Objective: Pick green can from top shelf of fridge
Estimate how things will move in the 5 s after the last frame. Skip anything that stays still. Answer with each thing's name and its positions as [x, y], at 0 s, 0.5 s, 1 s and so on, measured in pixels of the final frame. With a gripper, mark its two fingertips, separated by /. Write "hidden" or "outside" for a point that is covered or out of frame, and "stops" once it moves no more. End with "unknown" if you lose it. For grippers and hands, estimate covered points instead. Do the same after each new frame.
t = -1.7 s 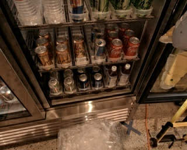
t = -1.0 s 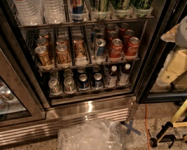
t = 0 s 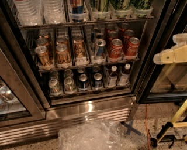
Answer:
robot gripper: [155, 59]/[186, 28] [154, 28]/[186, 8] [148, 18]/[186, 2] [126, 25]/[178, 8] [96, 38]/[150, 20] [84, 44]/[134, 25] [83, 38]/[134, 21] [84, 34]/[134, 18] [94, 29]/[144, 16] [100, 26]/[151, 15] [97, 23]/[149, 13]

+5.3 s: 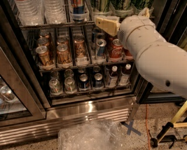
robot gripper: [95, 20]/[146, 9] [101, 11]/[138, 4] [115, 1]/[132, 0] [112, 1]/[134, 0] [112, 1]/[134, 0] [112, 2]/[133, 0] [112, 3]/[133, 0] [112, 1]/[132, 0] stops

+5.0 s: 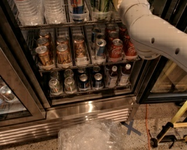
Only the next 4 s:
green soda can: hidden [121, 1] [123, 2] [124, 4] [125, 5] [129, 7] [139, 9] [148, 14] [140, 21]
robot gripper: [113, 0]/[133, 0] [117, 0]/[137, 0] [118, 0]/[138, 0] [117, 1]/[137, 0] [117, 2]/[138, 0] [120, 4]/[141, 1] [130, 6]/[149, 2] [138, 13]/[157, 10] [129, 19]/[149, 16]

